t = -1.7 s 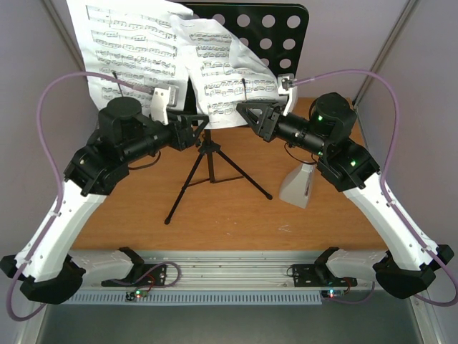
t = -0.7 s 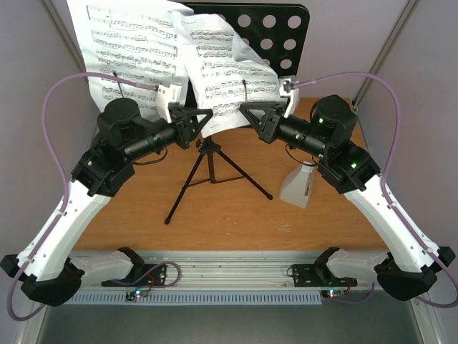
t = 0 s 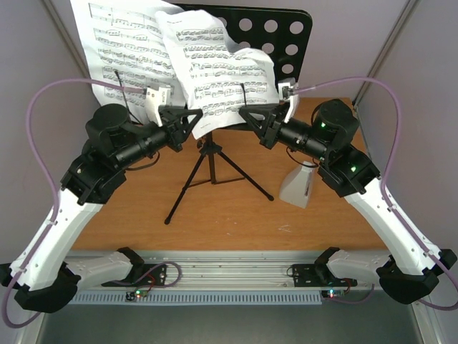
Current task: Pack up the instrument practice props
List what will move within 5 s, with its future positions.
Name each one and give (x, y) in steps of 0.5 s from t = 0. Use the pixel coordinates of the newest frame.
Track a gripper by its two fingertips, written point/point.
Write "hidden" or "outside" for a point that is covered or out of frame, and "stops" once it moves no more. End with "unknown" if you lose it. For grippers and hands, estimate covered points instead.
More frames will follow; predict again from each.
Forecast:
crumpled sheet music page: (216, 70) (190, 97) (164, 125) (180, 185) (203, 191) (213, 186) (216, 185) (215, 183) (214, 178) (213, 172) (224, 170)
robot's left gripper: (200, 112)/(200, 112) (168, 126)/(168, 126) (148, 174)/(148, 174) (152, 209)/(152, 209) (169, 216)/(169, 216) (183, 214)/(183, 214) (182, 218)/(182, 218) (187, 213)/(187, 213) stops
robot's right gripper: (240, 111)/(240, 111) (240, 110)/(240, 110) (239, 110)/(239, 110) (233, 115)/(242, 105) (253, 135)/(273, 111) (291, 195)/(310, 167) (261, 211)/(263, 179) (256, 209)/(255, 183) (260, 184)/(261, 180) (247, 183)/(250, 173) (244, 170)/(244, 170)

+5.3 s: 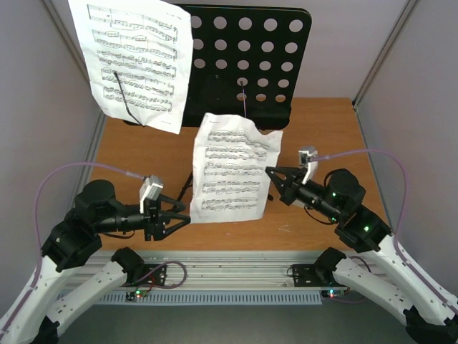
crumpled sheet music page: (233, 169) (275, 161) (324, 127) (342, 160) (352, 185) (351, 188) stops
robot's left gripper: (186, 206)/(190, 219) (178, 194)/(190, 207) (169, 192)/(185, 203) (166, 194)/(183, 205) (163, 194)/(181, 204) (138, 177)/(162, 186) (137, 155)/(164, 165) (134, 145)/(162, 157) (172, 164)/(190, 175) (187, 173)/(202, 179) (198, 167)/(202, 169)
robot's right gripper: (267, 169)/(267, 169) (305, 150)/(305, 150) (348, 138)/(348, 138) (354, 180)/(354, 180) (356, 201)/(356, 201) (358, 188)/(372, 209) (348, 134)/(370, 143) (325, 141)/(343, 134) (291, 154)/(305, 148) (277, 165)/(290, 161) (275, 173)/(287, 170)

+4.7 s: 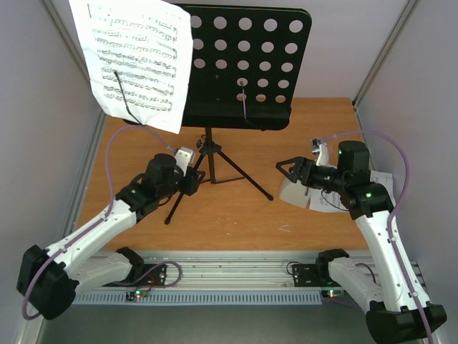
smooth sheet music page: (135, 60) (140, 63) (165, 50) (178, 45) stops
black tripod music stand: (209, 90) (211, 85) (223, 73) (229, 68) stops
robot's left gripper: (193, 169)/(204, 173) (202, 165)/(205, 167) (216, 153)/(218, 154) (213, 144)/(231, 151) (176, 148)/(201, 152) (149, 138)/(173, 143) (148, 125)/(166, 136) (169, 111)/(185, 120) (166, 110)/(183, 119) (165, 107)/(181, 113) (170, 95)/(182, 96)
robot's right gripper: (276, 170)/(289, 166) (274, 173)/(287, 170) (276, 173)/(289, 169) (276, 175)/(289, 171) (267, 167)/(279, 161) (241, 155)/(252, 143) (230, 117)/(241, 107) (214, 93)/(225, 85) (210, 90)/(218, 84) (210, 86)/(212, 84) (211, 85)/(211, 85)

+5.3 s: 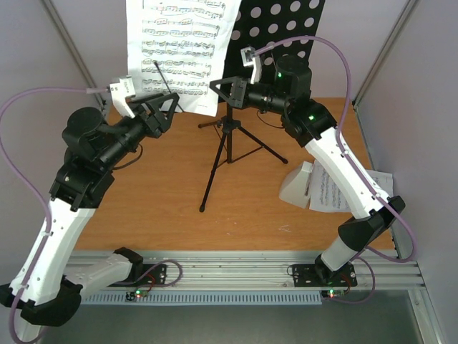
smooth sheet music page: (179, 47) (180, 47) (185, 46) (243, 54) (302, 62) (342, 99) (369, 133) (370, 136) (355, 126) (343, 115) (357, 179)
robot's left gripper: (163, 96)/(176, 95) (170, 90)/(180, 89) (174, 87)/(175, 87) (175, 88)/(176, 88) (175, 88)/(175, 88) (176, 85)/(176, 85) (179, 81)/(181, 81) (165, 92)/(187, 95) (140, 134)/(170, 139) (135, 142)/(167, 150) (137, 146)/(169, 155)
robot's right gripper: (211, 85)/(211, 85) (211, 85)/(211, 85) (212, 85)/(212, 85) (224, 88)/(224, 88) (301, 93)/(301, 93) (331, 157)/(331, 157) (348, 178)/(348, 178) (353, 178)/(353, 178) (324, 148)/(324, 148) (344, 144)/(344, 144) (338, 180)/(338, 180)

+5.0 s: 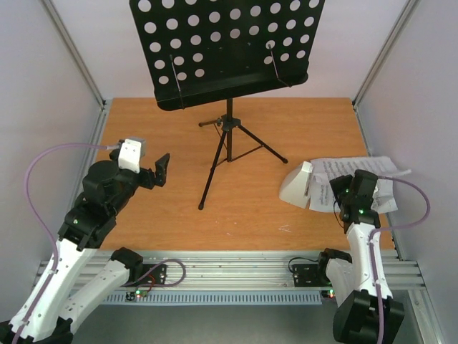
black tripod music stand: (228, 67) (228, 67) (228, 67) (228, 67) (228, 67) (228, 67) (228, 67) (229, 70) (231, 85) (230, 95) (228, 99)
robot's left gripper: (138, 146)/(169, 155) (138, 148)/(169, 157) (140, 148)/(171, 158) (142, 149)/(173, 158) (144, 149)/(174, 159) (147, 150)/(176, 159) (147, 150)/(176, 160) (147, 150)/(176, 160) (146, 150)/(176, 160) (147, 150)/(176, 161) (150, 152)/(178, 161)
robot's right gripper: (339, 181)/(339, 181) (336, 183)/(342, 192) (339, 165)/(362, 180) (277, 152)/(297, 146) (228, 136)/(242, 127) (222, 113)/(232, 107) (224, 107)/(228, 104) (224, 110)/(228, 107) (226, 125)/(230, 122) (223, 134)/(227, 130) (220, 140)/(223, 135)

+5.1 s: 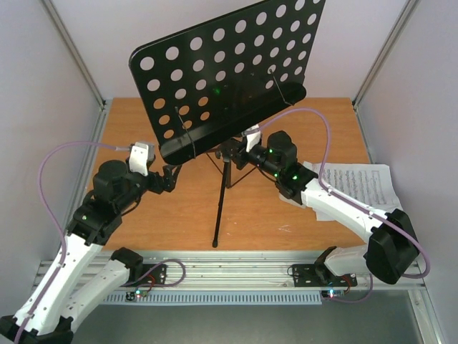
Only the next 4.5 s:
robot's left gripper: (156, 156)/(181, 163) (185, 165)/(200, 168) (210, 151)/(219, 153) (217, 150)/(222, 150) (219, 151)/(223, 152) (220, 148)/(221, 148) (219, 149)/(220, 148) (214, 151)/(219, 148) (213, 144)/(220, 149) (216, 146)/(223, 154)
robot's right gripper: (219, 141)/(225, 135) (225, 160)/(242, 141) (259, 176)/(280, 157) (267, 188)/(287, 169) (268, 190)/(289, 173) (272, 190)/(294, 174) (278, 191)/(300, 176) (282, 193)/(305, 178) (287, 195)/(310, 181) (289, 198)/(313, 183)

